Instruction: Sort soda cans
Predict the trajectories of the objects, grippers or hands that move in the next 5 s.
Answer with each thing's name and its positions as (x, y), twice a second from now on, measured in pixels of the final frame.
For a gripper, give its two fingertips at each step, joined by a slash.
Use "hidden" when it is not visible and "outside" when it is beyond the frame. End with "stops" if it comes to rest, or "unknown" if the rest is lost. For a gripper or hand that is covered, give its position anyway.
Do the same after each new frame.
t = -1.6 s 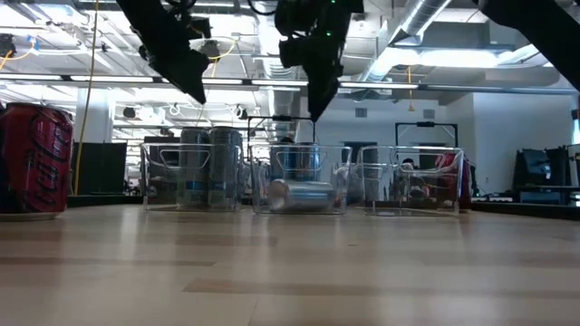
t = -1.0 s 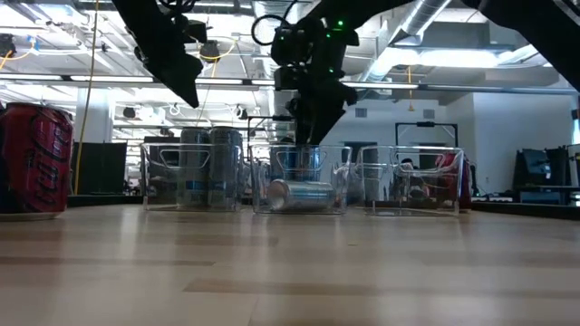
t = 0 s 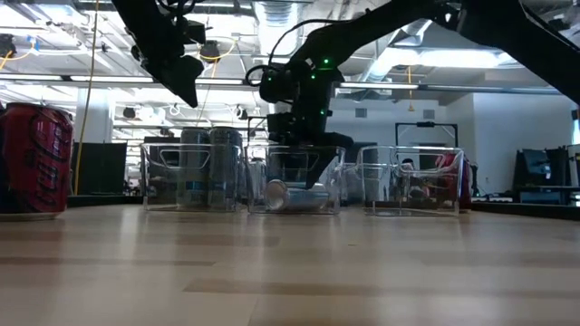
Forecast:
slim silver and blue can: (298, 196) (298, 196) (297, 196) (293, 196) (287, 196) (285, 196) (286, 196) stops
robot's left gripper: (179, 94)/(194, 106) (178, 94)/(195, 106) (178, 94)/(195, 106) (178, 94)/(195, 106) (177, 96)/(193, 109) (179, 97)/(194, 110) (182, 95)/(193, 109) (167, 98)/(176, 114) (172, 101)/(179, 118) (196, 103)/(192, 105) (188, 82)/(184, 79)
robot's right gripper: (314, 202)/(294, 198) (317, 202)/(295, 199) (312, 201)/(293, 200) (309, 185)/(294, 185) (302, 133)/(291, 134) (321, 71)/(316, 76) (313, 109)/(311, 114) (320, 113)/(319, 113) (348, 53)/(348, 53) (332, 65)/(332, 67) (306, 131)/(310, 134)

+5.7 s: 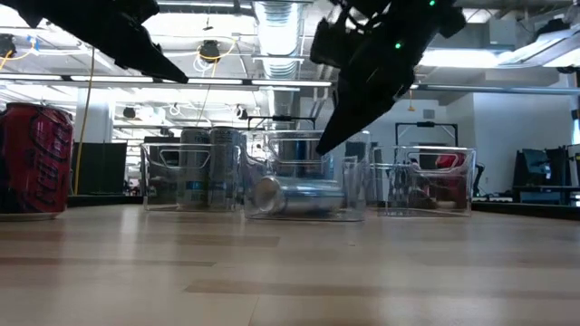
slim silver and blue can: (298, 196) (343, 197) (347, 197) (347, 197) (347, 197) (346, 197) (342, 197) (332, 197) (321, 197) (315, 185) (312, 163)
clear plastic bin: (305, 176) (344, 167) (353, 165) (353, 165) (354, 165) (352, 166) (345, 167) (332, 166) (318, 166) (316, 166) (323, 166)
slim silver and blue can: (285, 174) (292, 168) (295, 167) (295, 167) (296, 167) (296, 167) (296, 168) (295, 168) (295, 168) (297, 168) (301, 168)
slim silver and blue can: (316, 174) (332, 168) (334, 167) (334, 167) (336, 167) (335, 167) (333, 167) (333, 167) (332, 167) (334, 167) (338, 167)
robot's left gripper: (188, 81)/(183, 78) (187, 81)/(183, 79) (190, 77)/(185, 76) (190, 74)/(189, 75) (190, 74)/(189, 75) (188, 77)/(189, 76) (188, 78)/(189, 76) (188, 77)/(189, 75) (189, 75)/(191, 72) (204, 33)/(203, 25) (206, 18)/(201, 7)
robot's right gripper: (320, 151)/(320, 151) (389, 146)/(378, 148) (464, 70)/(416, 103) (380, 106)/(351, 108) (386, 188)/(348, 181) (386, 197)/(340, 187) (369, 199)/(327, 193) (376, 203)/(332, 202) (353, 212)/(317, 209) (343, 211)/(320, 209) (343, 181)/(322, 183)

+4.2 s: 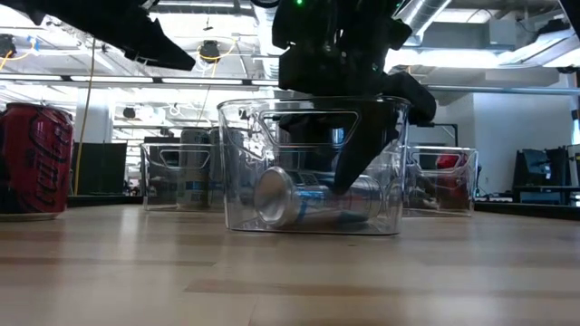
slim silver and blue can: (317, 197) (314, 176) (311, 155) (307, 100) (372, 46) (424, 55) (469, 79) (508, 106) (519, 148) (530, 190) (507, 214)
clear plastic bin: (313, 166) (319, 166) (325, 166) (326, 166) (326, 166) (326, 166) (326, 166) (324, 166) (313, 166) (301, 167) (295, 168)
robot's left gripper: (192, 68)/(195, 65) (206, 22)/(202, 12) (206, 17)/(201, 7) (206, 20)/outside (204, 5)/outside outside outside outside outside outside outside
robot's right gripper: (349, 211)/(317, 209) (344, 211)/(321, 209) (326, 151)/(306, 154) (323, 95)/(304, 97) (394, 41)/(372, 49) outside outside/(481, 7) (509, 92)/(466, 111) (451, 180)/(417, 186) (501, 134)/(440, 163) outside/(542, 182)

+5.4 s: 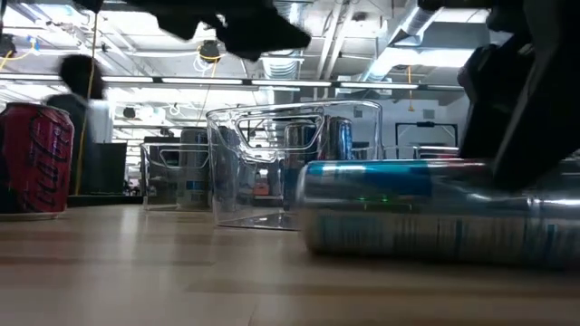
slim silver and blue can: (447, 212) (436, 210) (428, 209) (425, 208) (425, 207) (409, 206) (399, 205) (423, 196) (442, 141) (407, 105) (381, 103)
robot's left gripper: (306, 38)/(263, 1) (310, 94)/(249, 69) (374, 146)/(339, 156) (379, 189)/(356, 219) (369, 197)/(355, 228) (353, 222)/(329, 258) (337, 234)/(312, 270) (337, 234)/(311, 271) (349, 125)/(340, 137) (373, 154)/(365, 159) (372, 168)/(375, 169)
robot's right gripper: (501, 186)/(462, 182) (446, 165)/(428, 166) (404, 126)/(391, 142) (490, 101)/(463, 113) (518, 151)/(513, 159) (488, 219)/(482, 206) (444, 221)/(448, 209) (442, 234)/(445, 224) (561, 142)/(513, 142) (473, 81)/(441, 102) (464, 76)/(433, 99)

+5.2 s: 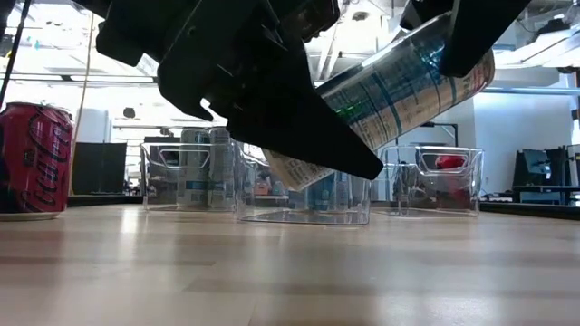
slim silver and blue can: (381, 102) (382, 100) (385, 94) (390, 75) (395, 63) (393, 65) (376, 73) (359, 81) (343, 89) (345, 115) (347, 141)
robot's left gripper: (371, 168)/(375, 170) (375, 165)/(378, 166) (381, 156)/(385, 153) (387, 146)/(388, 140) (396, 127)/(399, 115) (394, 129)/(398, 117) (371, 95)/(372, 69) (275, 70)/(265, 60) (224, 83)/(219, 77) (228, 144)/(226, 142) (242, 149)/(239, 143)
robot's right gripper: (465, 73)/(432, 99) outside/(430, 2) (465, 1)/(441, 53) outside/(448, 5) outside/(445, 56) (432, 1)/(421, 55) outside outside (355, 56)/(356, 66) (340, 130)/(339, 133) (361, 140)/(358, 142)

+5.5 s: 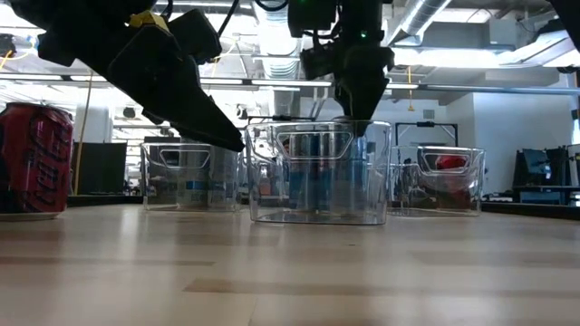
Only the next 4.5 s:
robot's left gripper: (243, 147)/(239, 138) (220, 98)/(210, 86) (197, 67)/(184, 47) (195, 63)/(181, 42) (198, 65)/(186, 48) (206, 70)/(196, 61) (216, 69)/(207, 60) stops
robot's right gripper: (361, 138)/(355, 141) (382, 122)/(375, 129) (443, 14)/(448, 40) outside outside outside stops

